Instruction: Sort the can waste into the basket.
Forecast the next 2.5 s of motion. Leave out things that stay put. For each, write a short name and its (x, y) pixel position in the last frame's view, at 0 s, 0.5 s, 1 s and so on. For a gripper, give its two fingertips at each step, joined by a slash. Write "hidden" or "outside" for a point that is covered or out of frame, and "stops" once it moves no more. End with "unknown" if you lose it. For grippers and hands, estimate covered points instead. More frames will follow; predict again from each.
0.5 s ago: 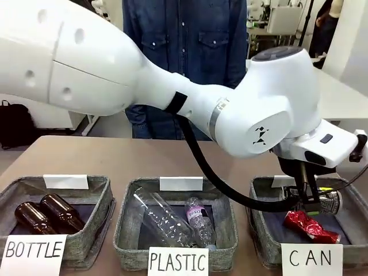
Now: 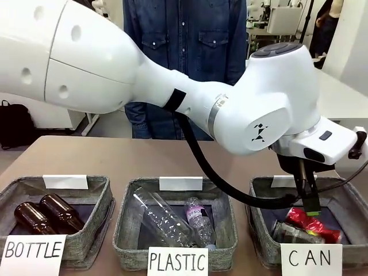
black and silver can: (298, 236) (303, 234) (307, 233) stops
robot's left gripper: (314, 213)/(309, 191) (309, 208)/(303, 181) (252, 171)/(247, 148) (138, 124)/(136, 112) (72, 100)/(76, 112) (67, 98)/(73, 120)
robot's right gripper: outside outside outside (365, 144)/(365, 122) (286, 130)/(282, 103) (279, 115)/(273, 84)

